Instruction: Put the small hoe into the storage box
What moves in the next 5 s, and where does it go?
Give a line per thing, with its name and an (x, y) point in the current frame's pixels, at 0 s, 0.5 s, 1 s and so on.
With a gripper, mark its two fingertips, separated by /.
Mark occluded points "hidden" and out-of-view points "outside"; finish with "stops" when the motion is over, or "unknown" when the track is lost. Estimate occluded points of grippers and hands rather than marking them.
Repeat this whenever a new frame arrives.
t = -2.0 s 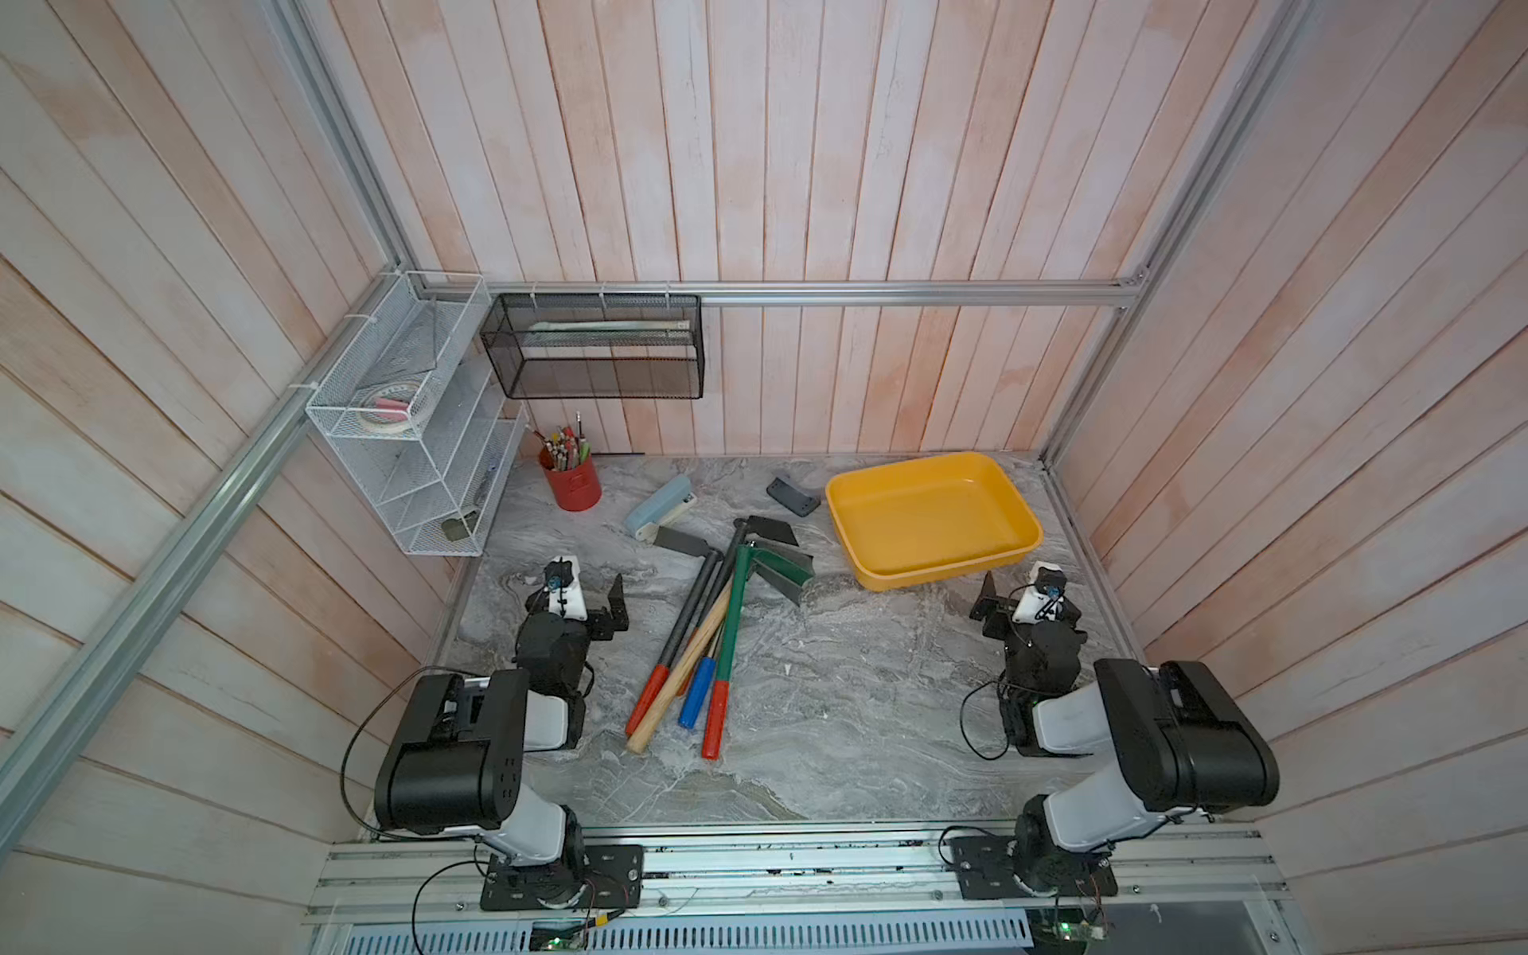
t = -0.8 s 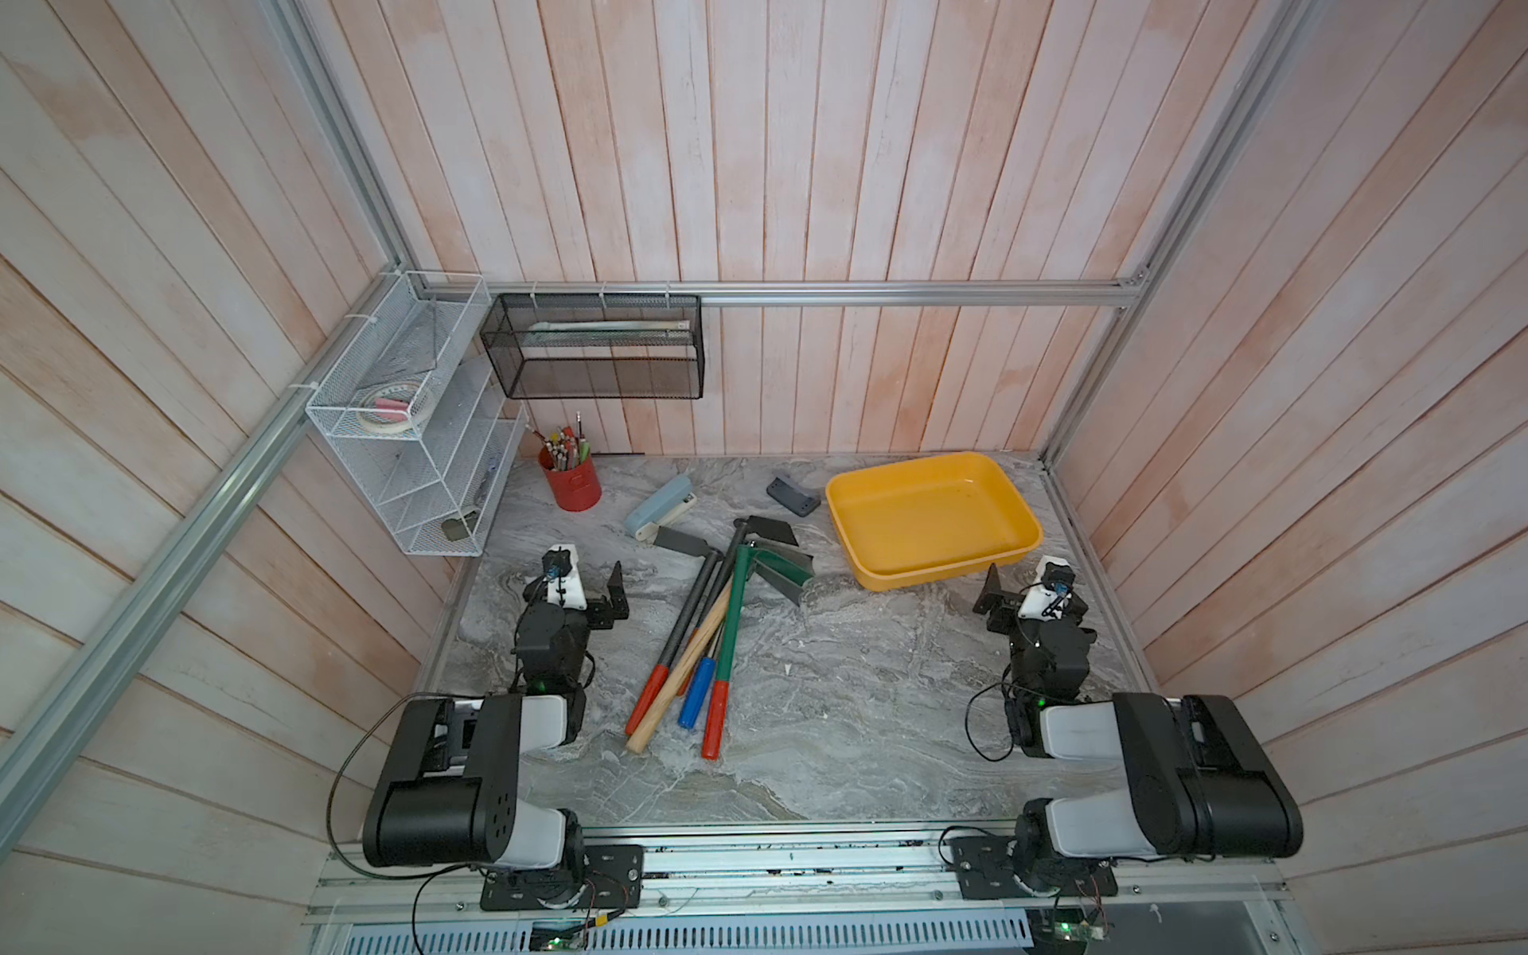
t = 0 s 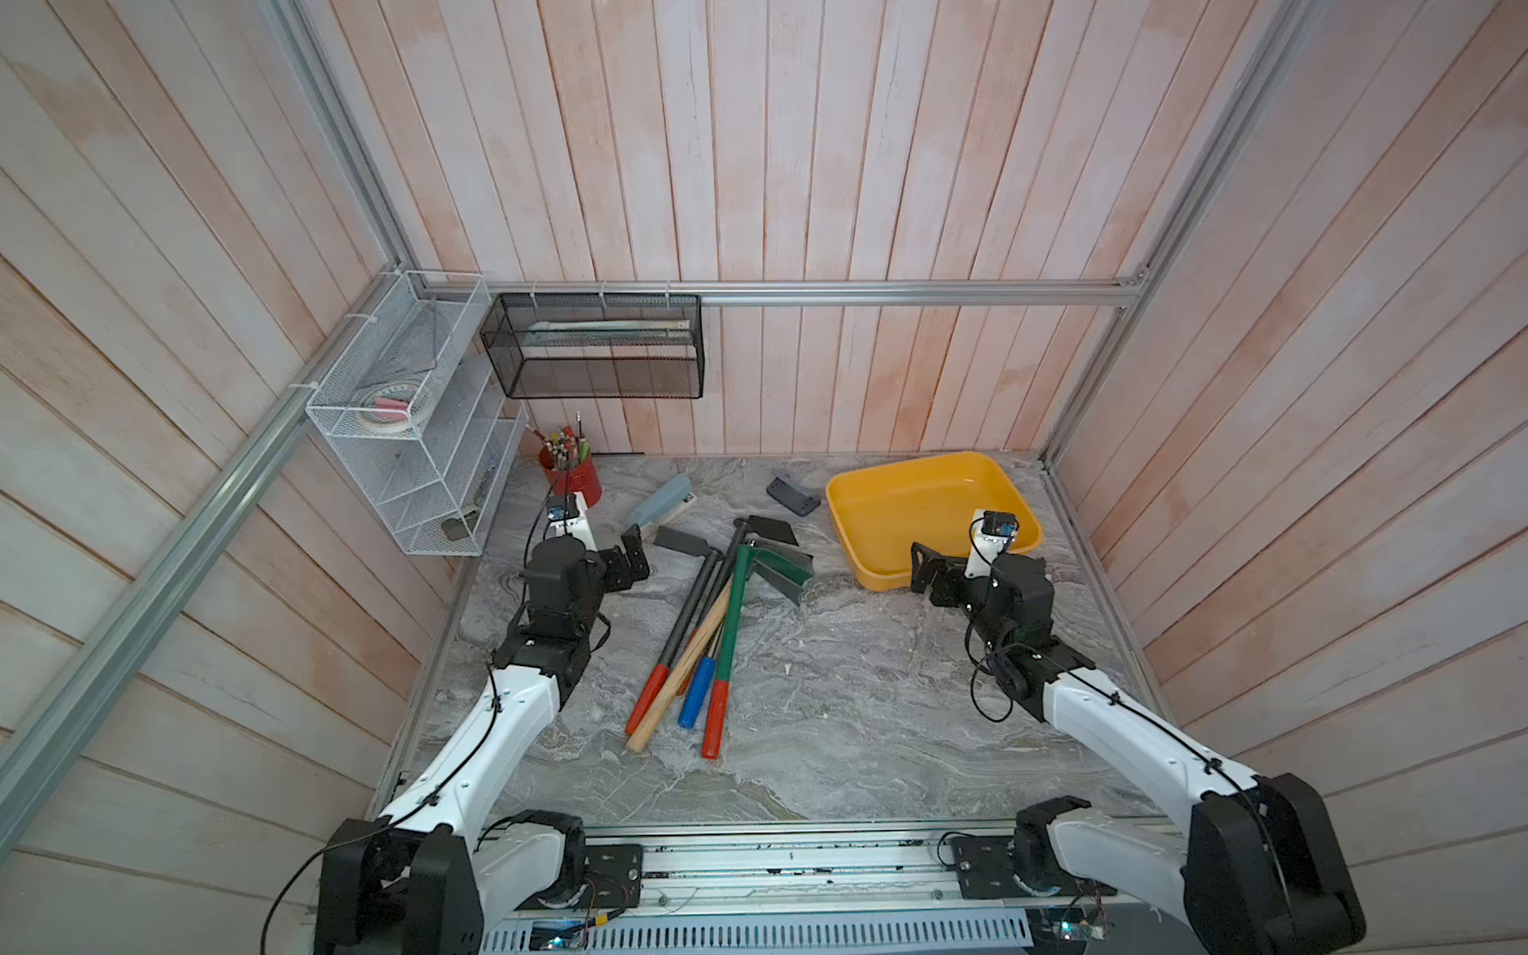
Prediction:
robot's left gripper: (577, 540)/(637, 529) (617, 592)/(673, 581) (631, 619)/(684, 603) stops
robot's right gripper: (915, 546)/(969, 551) (848, 573)/(898, 577) (786, 600)/(827, 601) (762, 601)/(794, 602) (736, 612)/(761, 611) (725, 611)/(747, 610) (721, 615)/(740, 614) (718, 613)/(736, 613) (719, 613)/(732, 614) (721, 613)/(731, 614) (733, 621)/(743, 621)

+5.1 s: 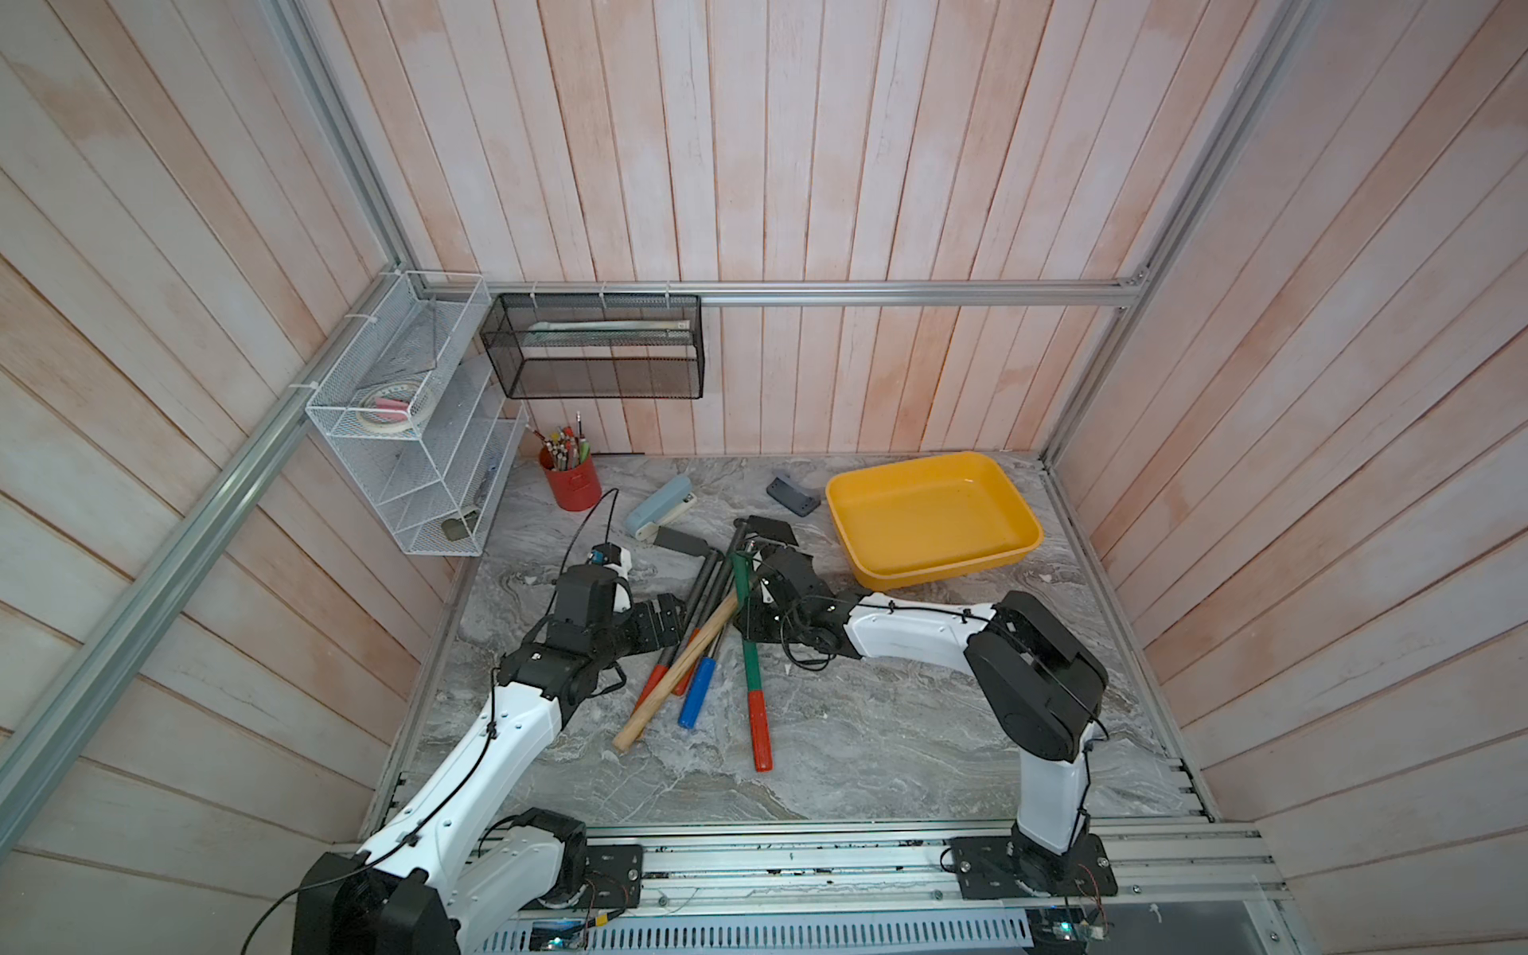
green hoe with red grip: (755, 637) (758, 631) (768, 608) (794, 575) (840, 545) (880, 525) (900, 518) (912, 513) (922, 509) (926, 503) (930, 498)
wooden-handled hoe: (702, 645) (720, 660) (734, 672) stops
robot's left gripper: (630, 618)/(684, 608) (630, 618)/(684, 608) (630, 618)/(685, 608) (630, 618)/(685, 608) (636, 622)/(688, 609) (638, 603)/(688, 587) (641, 591)/(691, 575) stops
robot's right gripper: (735, 620)/(745, 621) (736, 605)/(747, 605) (747, 584)/(758, 585) (780, 549)/(790, 553) (834, 516)/(844, 523) (879, 503)/(887, 512) (897, 500)/(904, 509) (910, 499)/(916, 508) (922, 494)/(927, 504) (929, 490)/(934, 500) (931, 480)/(936, 489)

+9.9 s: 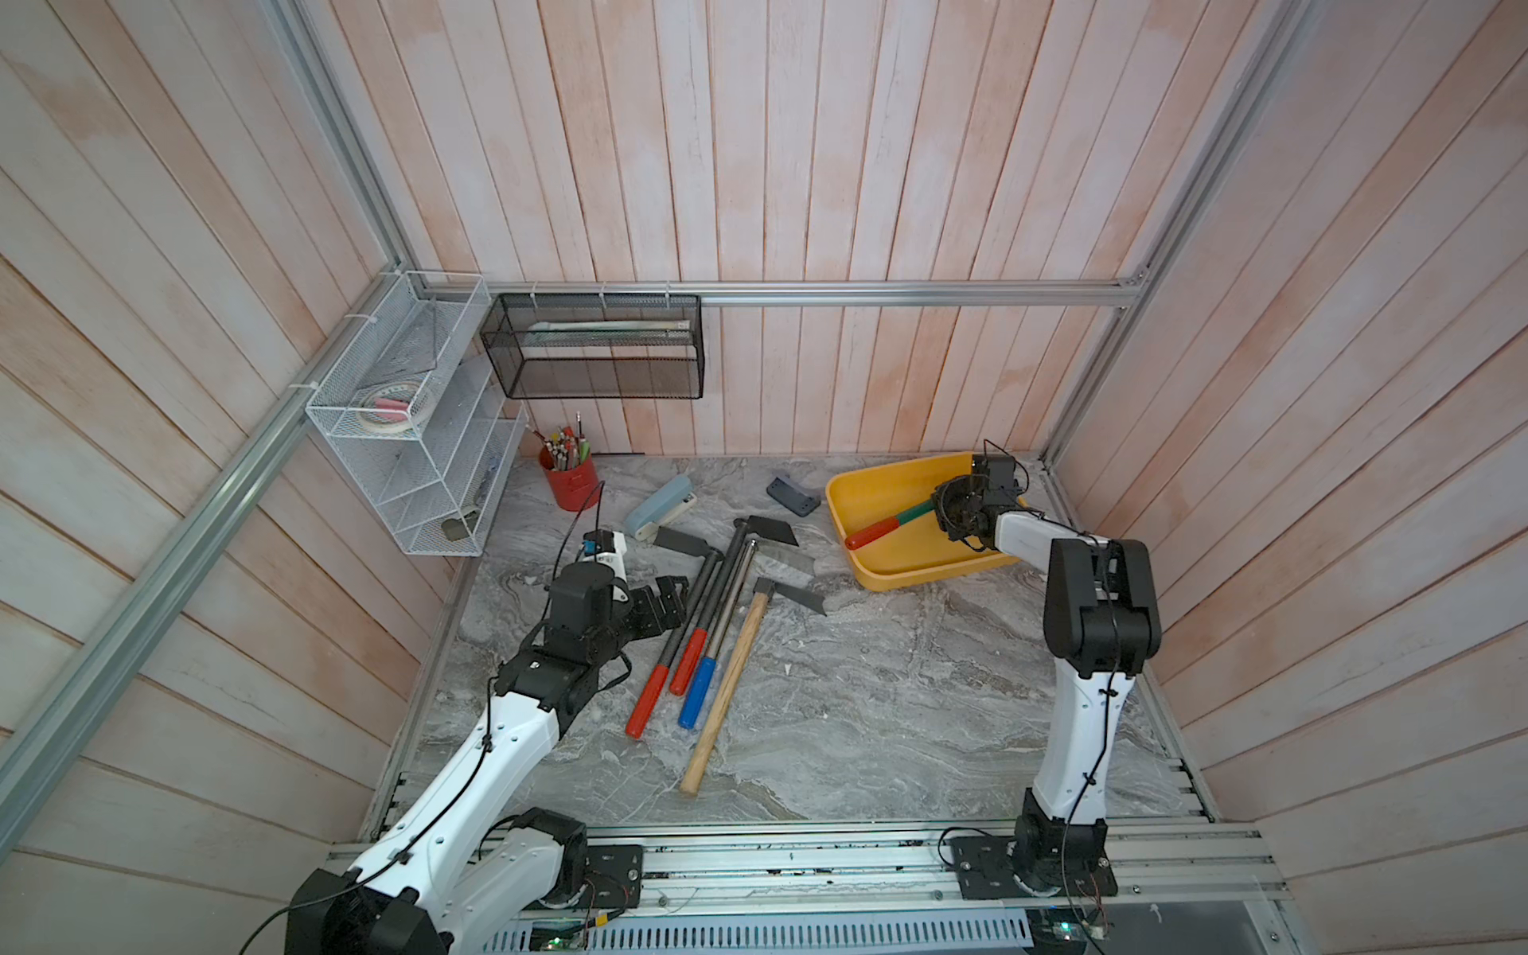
robot's left gripper: (632, 595)/(685, 583) (637, 597)/(690, 587) (656, 614)/(707, 606) (675, 626)/(724, 621) (690, 639)/(740, 636) (704, 649)/(755, 651) (711, 660)/(762, 665) (717, 666)/(761, 671) stops
robot's right gripper: (933, 495)/(936, 507) (932, 481)/(936, 499) (919, 486)/(927, 510) (923, 468)/(940, 495) (912, 479)/(943, 504) (894, 494)/(938, 514) (874, 526)/(922, 542) (871, 556)/(918, 571) stops

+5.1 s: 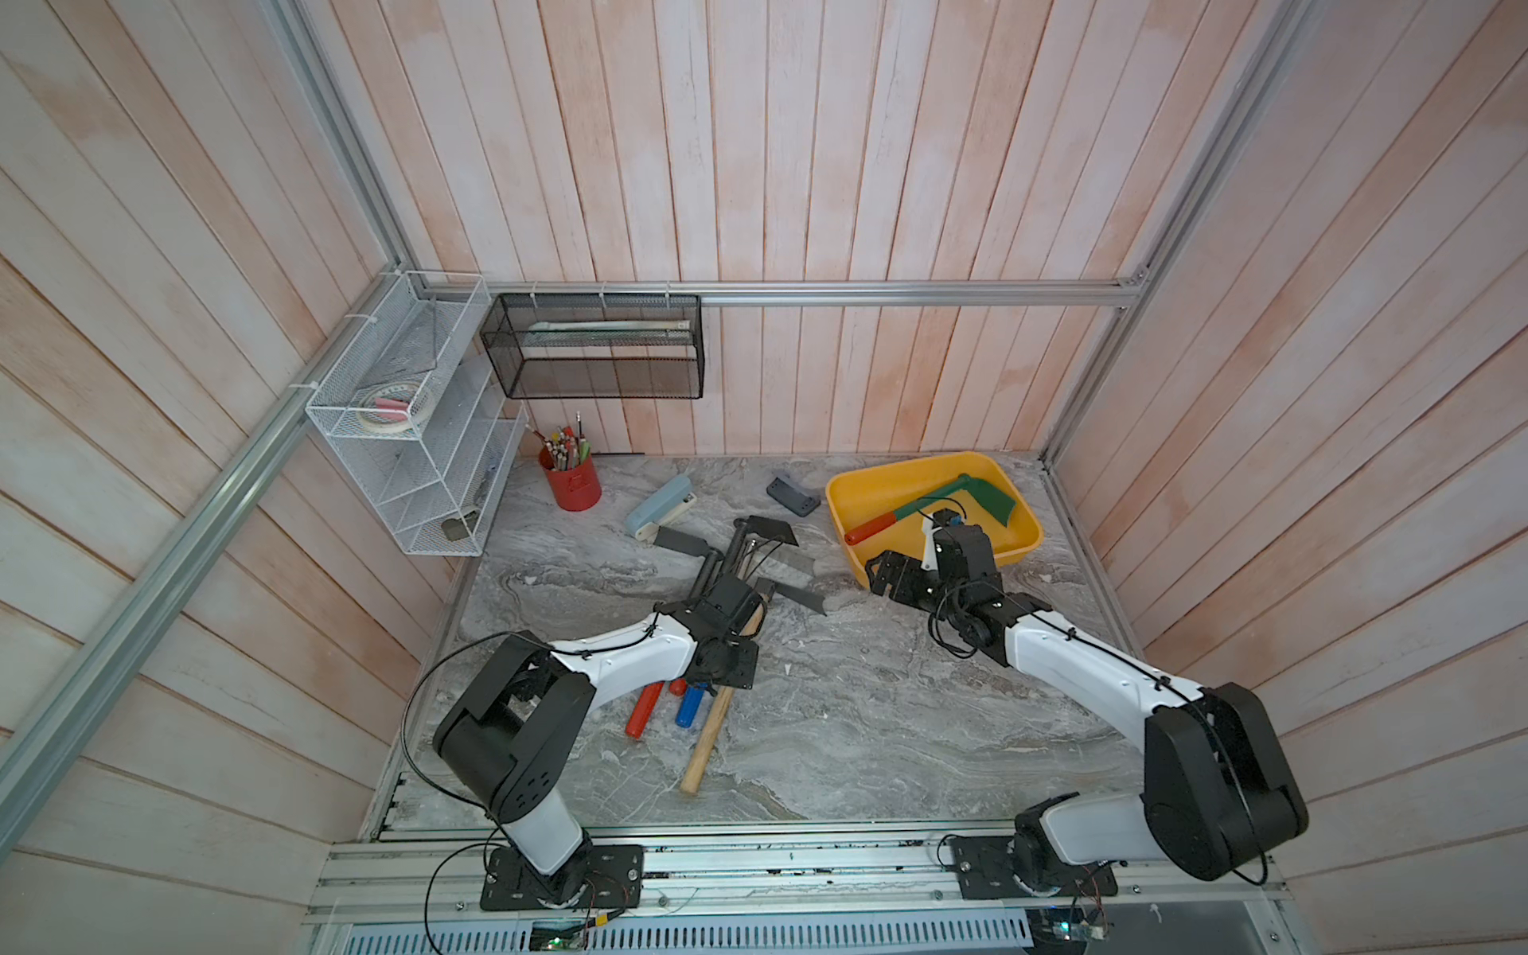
robot's left gripper: (719, 668)/(750, 673) (723, 667)/(749, 672) (726, 664)/(747, 668) (732, 660)/(748, 663) (732, 657)/(752, 662) (734, 656)/(748, 660) (733, 653)/(746, 657) (733, 649)/(747, 652) (736, 647)/(750, 650) (740, 637)/(754, 641) (744, 636)/(758, 640)
robot's right gripper: (868, 565)/(913, 580) (869, 568)/(913, 583) (867, 565)/(910, 580) (864, 567)/(906, 582) (864, 567)/(906, 582) (863, 569)/(905, 583) (848, 579)/(886, 595) (833, 583)/(862, 599) (810, 590)/(835, 606) (793, 597)/(812, 612) (774, 609)/(792, 628)

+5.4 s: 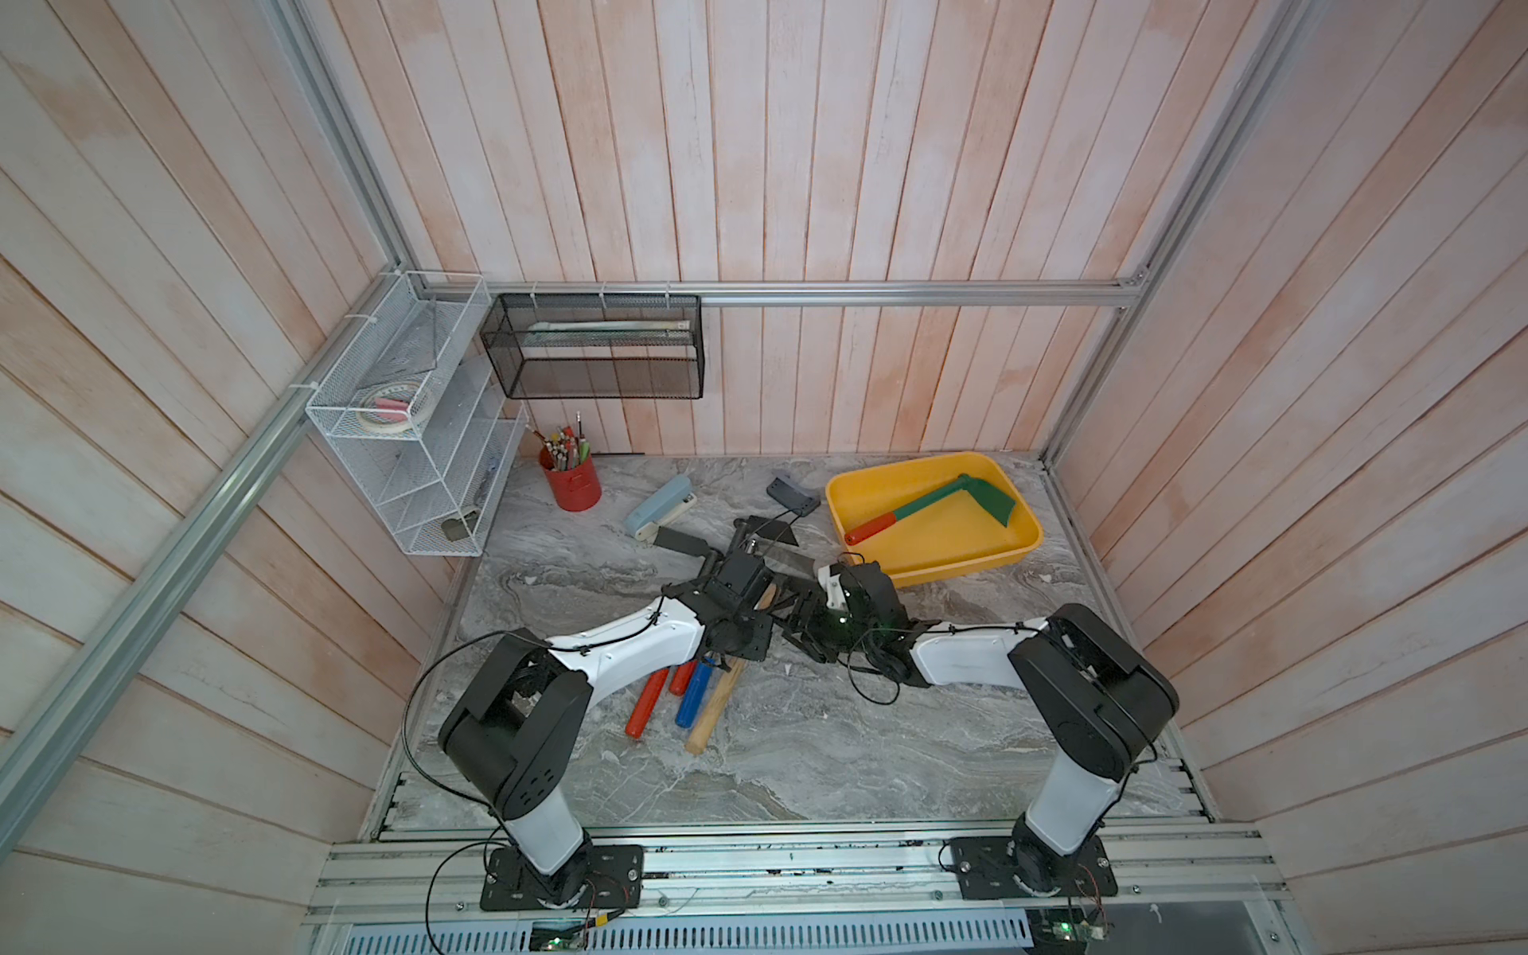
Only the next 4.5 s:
wooden-handled hoe: (745, 637) (748, 636) (750, 635) (752, 637) (752, 637) (757, 639) (765, 645) (776, 648) (786, 646) (790, 645)
robot's right gripper: (765, 613)/(782, 633) (761, 611)/(775, 630) (755, 608)/(767, 625) (757, 609)/(763, 620) (756, 611)/(762, 621) (757, 607)/(764, 617) (763, 611)/(771, 619) (773, 607)/(781, 614) (780, 597)/(787, 602) (793, 590)/(800, 594)

